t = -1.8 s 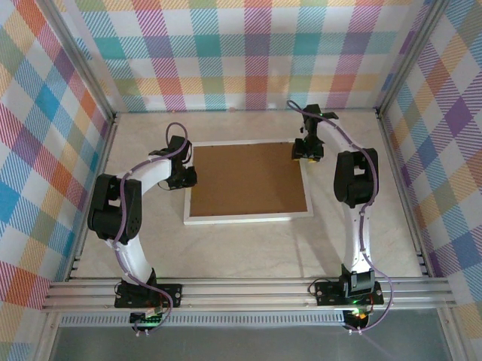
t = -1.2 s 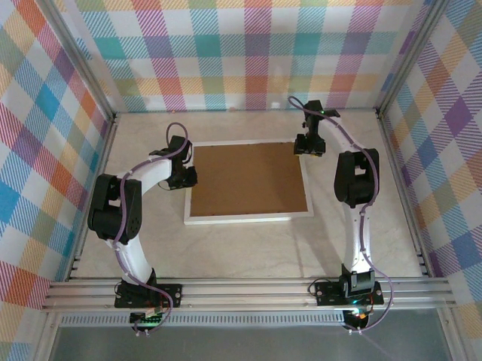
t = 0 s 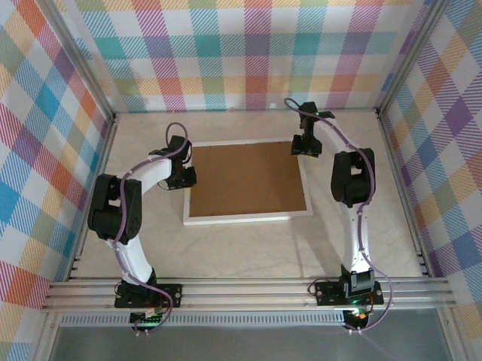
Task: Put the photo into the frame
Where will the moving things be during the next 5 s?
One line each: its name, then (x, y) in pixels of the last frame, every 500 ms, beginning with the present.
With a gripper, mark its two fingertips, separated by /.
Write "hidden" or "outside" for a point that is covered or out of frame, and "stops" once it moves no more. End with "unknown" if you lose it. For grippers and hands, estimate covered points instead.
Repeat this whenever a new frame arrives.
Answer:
robot's left gripper: (188, 185)/(190, 185) (188, 185)/(189, 185) (186, 185)/(188, 185) (187, 185)/(188, 184) (187, 185)/(188, 184) (187, 185)/(188, 184) (187, 185)/(188, 184) (186, 184)/(186, 184) (185, 184)/(186, 183) (187, 183)/(188, 183) (176, 174)/(183, 172)
robot's right gripper: (295, 155)/(306, 157) (292, 157)/(303, 158) (288, 157)/(300, 159) (300, 161)/(313, 162) (308, 190)/(322, 191) (305, 192)/(320, 193) (304, 193)/(317, 195) (297, 194)/(310, 196) (296, 193)/(309, 195) (301, 172)/(315, 176) (298, 169)/(310, 172)

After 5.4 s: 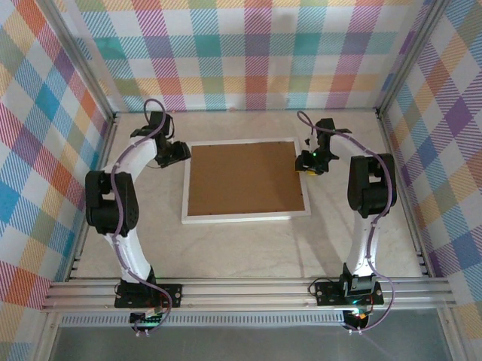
robot's left gripper: (172, 162)/(185, 157) (175, 161)/(184, 157) (177, 164)/(185, 160) (178, 165)/(187, 161) (180, 165)/(189, 162) (182, 165)/(191, 162) (183, 165)/(192, 163) (184, 164)/(193, 163) (187, 165)/(197, 164) (184, 170)/(199, 166) (168, 197)/(185, 191)

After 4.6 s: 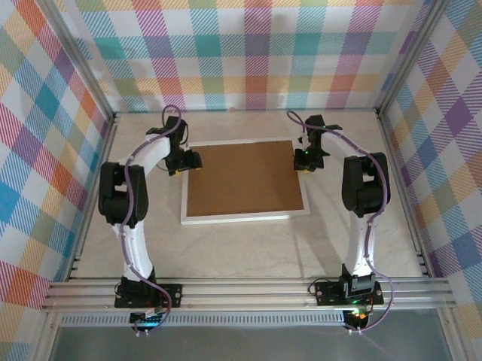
robot's left gripper: (181, 173)/(197, 169) (168, 202)/(184, 196) (169, 206)/(185, 201) (173, 207)/(189, 202) (167, 201)/(183, 194) (167, 209)/(183, 202) (171, 210)/(186, 203) (177, 210)/(192, 204) (176, 207)/(192, 202) (175, 193)/(192, 186) (179, 203)/(195, 193)

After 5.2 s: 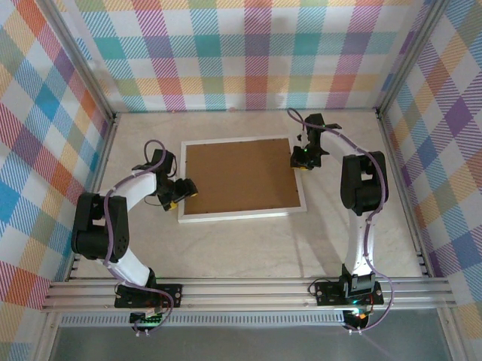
robot's left gripper: (178, 204)/(194, 195) (168, 206)/(184, 199) (169, 210)/(185, 203) (169, 208)/(185, 202) (168, 201)/(185, 195) (169, 206)/(185, 200) (171, 206)/(187, 200) (168, 192)/(188, 184) (160, 191)/(177, 173) (158, 197)/(169, 177) (163, 194)/(174, 173)
robot's right gripper: (292, 167)/(298, 168) (292, 167)/(298, 168) (292, 167)/(298, 168) (293, 167)/(298, 168) (293, 167)/(298, 168) (293, 167)/(297, 168) (293, 167)/(297, 168) (291, 165)/(301, 166) (251, 177)/(262, 170) (218, 219)/(221, 205) (215, 226)/(215, 211)

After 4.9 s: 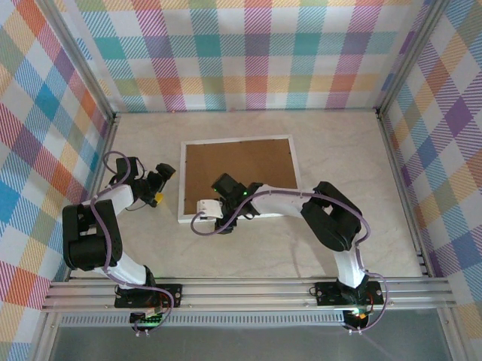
white picture frame with photo: (240, 176) (240, 176) (239, 174) (239, 174) (239, 173) (240, 171) (242, 169) (243, 167) (246, 166) (250, 165) (254, 164)
robot's left gripper: (163, 194)/(173, 174) (166, 193)/(176, 173) (167, 192)/(176, 172) (171, 192)/(179, 171) (174, 190)/(182, 170) (182, 187)/(189, 168) (185, 186)/(190, 167) (187, 181)/(190, 170) (188, 174)/(188, 171) (196, 177)/(197, 174) (195, 177)/(196, 174)
robot's right gripper: (216, 228)/(215, 212) (217, 220)/(215, 211) (215, 215)/(215, 212) (217, 214)/(216, 212) (216, 210)/(216, 208) (215, 207)/(215, 206) (216, 205)/(216, 203) (217, 202)/(217, 201) (218, 199)/(218, 198) (216, 203)/(220, 185) (213, 207)/(216, 186)

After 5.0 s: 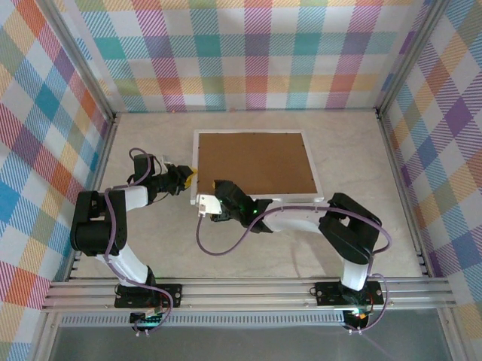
white picture frame with photo: (254, 164) (254, 164) (255, 162) (251, 161) (260, 152) (270, 142) (280, 136) (290, 133) (294, 134) (290, 140) (280, 149)
robot's left gripper: (195, 177)/(196, 174) (195, 176)/(196, 173) (194, 179)/(196, 170) (159, 169)/(162, 148) (153, 176)/(154, 155) (152, 176)/(154, 154) (153, 177)/(156, 156) (167, 177)/(172, 156) (175, 181)/(182, 161) (179, 180)/(189, 160) (179, 167)/(190, 148)
robot's right gripper: (213, 206)/(215, 186) (208, 197)/(208, 186) (208, 194)/(207, 188) (202, 187)/(202, 180) (187, 135)/(190, 128) (197, 102)/(204, 97) (296, 88)/(306, 89) (327, 130)/(333, 135) (331, 149)/(335, 155) (332, 156)/(334, 162) (322, 162)/(324, 168)

